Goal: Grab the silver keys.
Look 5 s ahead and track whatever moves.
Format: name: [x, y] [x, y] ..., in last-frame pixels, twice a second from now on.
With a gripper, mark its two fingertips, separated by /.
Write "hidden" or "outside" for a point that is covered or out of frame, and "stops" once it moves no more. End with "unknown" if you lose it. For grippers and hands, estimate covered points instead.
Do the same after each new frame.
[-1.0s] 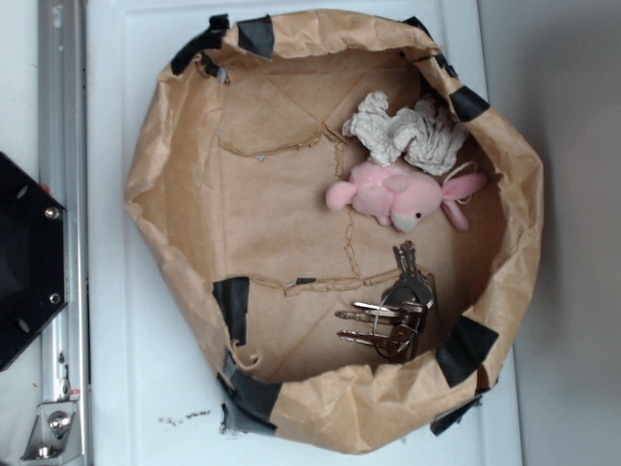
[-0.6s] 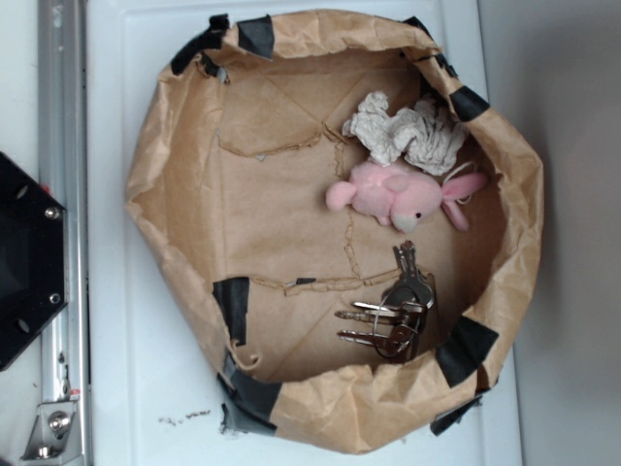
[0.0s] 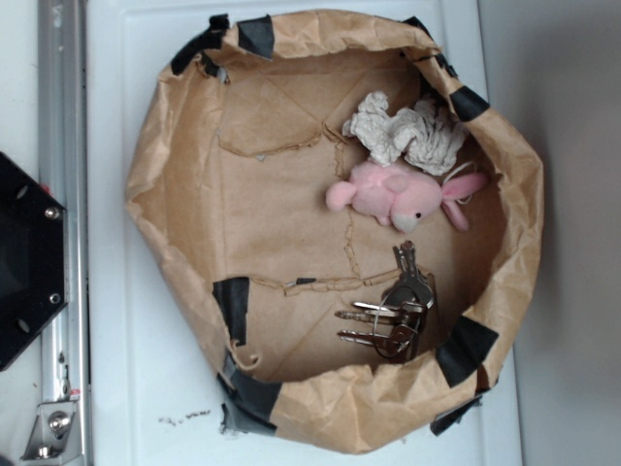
black robot gripper: outside [75, 324]/[142, 280] [233, 272]/[296, 223] [281, 252]/[344, 203] [349, 231]/[411, 184] [348, 265]/[408, 225] [345, 283]/[404, 238] [350, 299]/[412, 265] [361, 315]/[404, 298] [350, 267]/[369, 255] [310, 192]/[330, 177]

